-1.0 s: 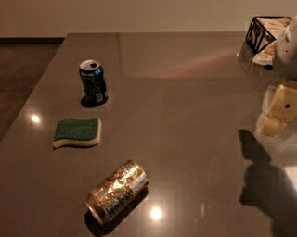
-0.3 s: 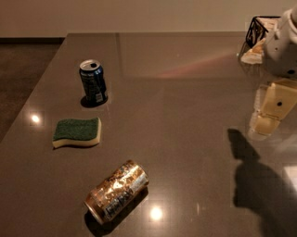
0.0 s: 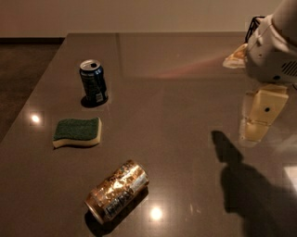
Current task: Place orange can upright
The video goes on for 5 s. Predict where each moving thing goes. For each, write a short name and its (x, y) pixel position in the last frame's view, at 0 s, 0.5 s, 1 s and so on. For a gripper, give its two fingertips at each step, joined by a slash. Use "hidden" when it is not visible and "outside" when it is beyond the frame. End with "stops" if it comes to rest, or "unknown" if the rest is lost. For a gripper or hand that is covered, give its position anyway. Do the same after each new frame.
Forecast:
orange can: (117, 192) (117, 192) (117, 192) (117, 192) (117, 192) (117, 192) (117, 192) (118, 189) (119, 187) (127, 166) (138, 143)
robot gripper: (224, 64)/(246, 144) (186, 89)/(226, 172) (152, 112)/(205, 198) (126, 130)/(186, 214) (105, 146)/(169, 227) (91, 159)/(156, 235) (83, 167)/(149, 235) (92, 173)/(136, 225) (102, 180)/(123, 214) (109, 160)/(127, 191) (118, 137)/(135, 164)

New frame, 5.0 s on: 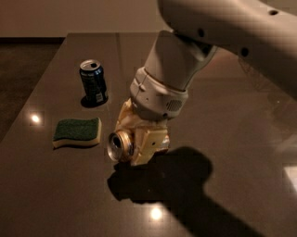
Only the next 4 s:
orange can: (138, 143) (142, 126) (145, 116) (148, 113) (154, 112) (156, 114) (156, 115) (156, 117) (159, 118)
robot gripper: (118, 137)/(135, 164) (123, 116)/(136, 142) (128, 105)/(135, 130) (136, 99)/(138, 123) (144, 97)/(144, 121) (148, 98)/(146, 121) (150, 99)/(148, 121) (151, 100)/(148, 123) (151, 98)/(149, 126)

